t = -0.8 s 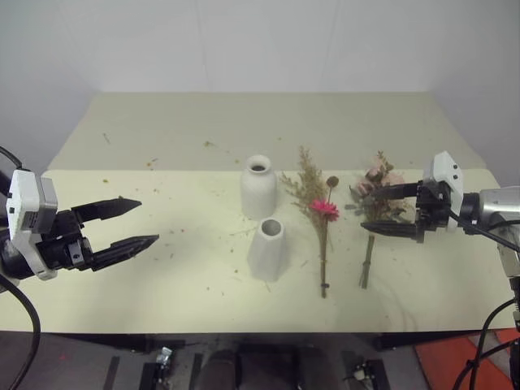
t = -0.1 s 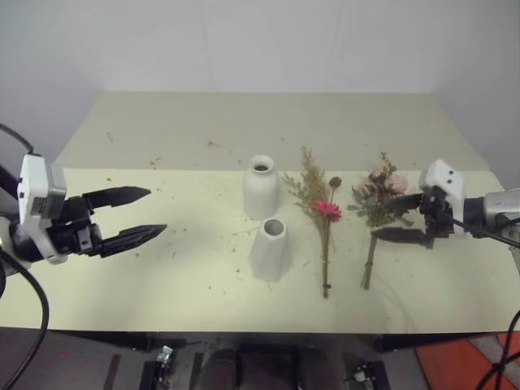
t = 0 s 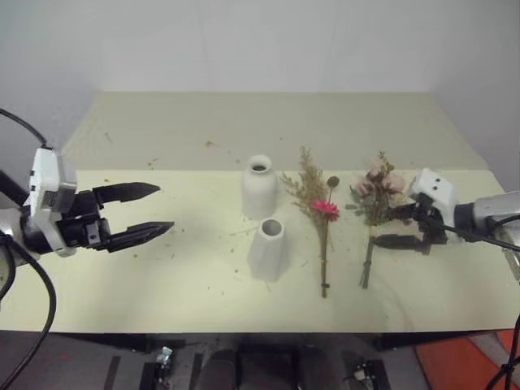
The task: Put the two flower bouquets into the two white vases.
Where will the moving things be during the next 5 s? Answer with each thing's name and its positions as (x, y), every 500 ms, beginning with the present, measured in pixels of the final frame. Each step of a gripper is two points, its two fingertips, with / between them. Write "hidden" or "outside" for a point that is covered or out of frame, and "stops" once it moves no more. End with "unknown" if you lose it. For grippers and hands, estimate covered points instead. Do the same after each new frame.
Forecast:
pale pink rose bouquet: (377, 206) (377, 206) (376, 195) (373, 139) (356, 75) (312, 36) (275, 35) (251, 46) (241, 73) (231, 107) (228, 112)
dried grass bouquet with magenta flower: (317, 210) (317, 210) (317, 209) (316, 204) (324, 196) (331, 192) (331, 191) (327, 191) stops
left gripper: (160, 188)/(174, 223) (177, 188)/(188, 224) (188, 188)/(196, 224) (187, 187)/(195, 222) (183, 176)/(192, 211) (174, 158)/(186, 192) (169, 153)/(184, 185) (167, 157)/(182, 188) (165, 157)/(181, 190) (165, 158)/(181, 190) (168, 166)/(182, 200)
right gripper: (387, 214)/(372, 241) (372, 221)/(360, 239) (363, 217)/(354, 229) (364, 178)/(359, 184) (336, 125)/(332, 128) (289, 86)/(286, 90) (260, 88)/(256, 92) (241, 106)/(237, 110) (240, 133)/(235, 139) (261, 144)/(244, 168) (320, 163)/(302, 184)

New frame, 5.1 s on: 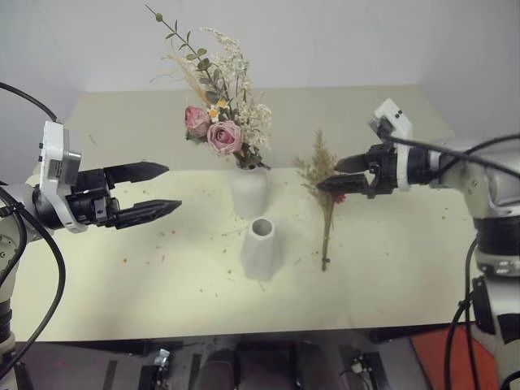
dried grass bouquet with magenta flower: (325, 189) (325, 189) (311, 192) (333, 144) (355, 81) (361, 36) (327, 54) (294, 73) (264, 93) (251, 115) (244, 137)
left gripper: (169, 168)/(182, 202) (174, 175)/(183, 210) (175, 191)/(178, 230) (171, 201)/(170, 243) (166, 206)/(165, 248) (162, 211)/(162, 253) stops
right gripper: (333, 167)/(316, 186) (324, 216)/(315, 229) (318, 210)/(319, 219) (331, 175)/(334, 184) (331, 124)/(331, 130) (322, 88)/(318, 92) (298, 121)/(294, 126) (274, 155)/(271, 159) (258, 185)/(256, 190) (260, 201)/(255, 213) (277, 193)/(275, 222)

